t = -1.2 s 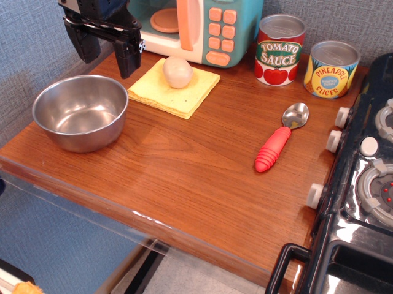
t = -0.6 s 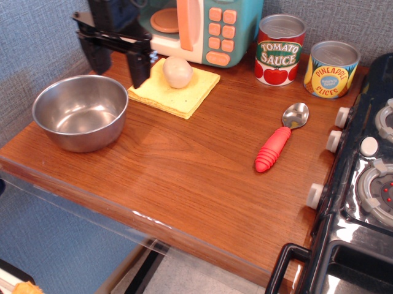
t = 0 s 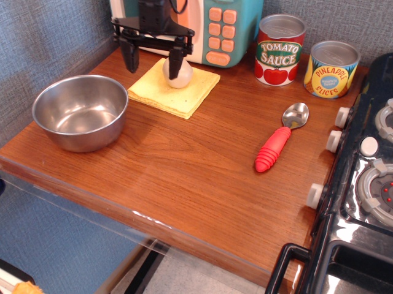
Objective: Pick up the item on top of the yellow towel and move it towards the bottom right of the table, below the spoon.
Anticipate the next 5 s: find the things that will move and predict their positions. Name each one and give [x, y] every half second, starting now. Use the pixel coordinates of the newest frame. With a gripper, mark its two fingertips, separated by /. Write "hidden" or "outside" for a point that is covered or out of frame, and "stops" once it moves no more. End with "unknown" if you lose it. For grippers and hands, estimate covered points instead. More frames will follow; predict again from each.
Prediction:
beige potato: [177, 72] [178, 73] [171, 72] [168, 72] [168, 60] [169, 43] [171, 105] [200, 163] [223, 187] [223, 197] [218, 201]
black robot gripper: [133, 72]/[173, 78] [148, 67]/[187, 70] [147, 72]/[186, 74] [148, 78]/[184, 81] [150, 69]/[184, 72] [148, 51]/[182, 57] [145, 108]/[178, 123] [173, 160]/[206, 184] [196, 184]/[231, 209] [195, 176]/[235, 202] [177, 126]/[224, 153]

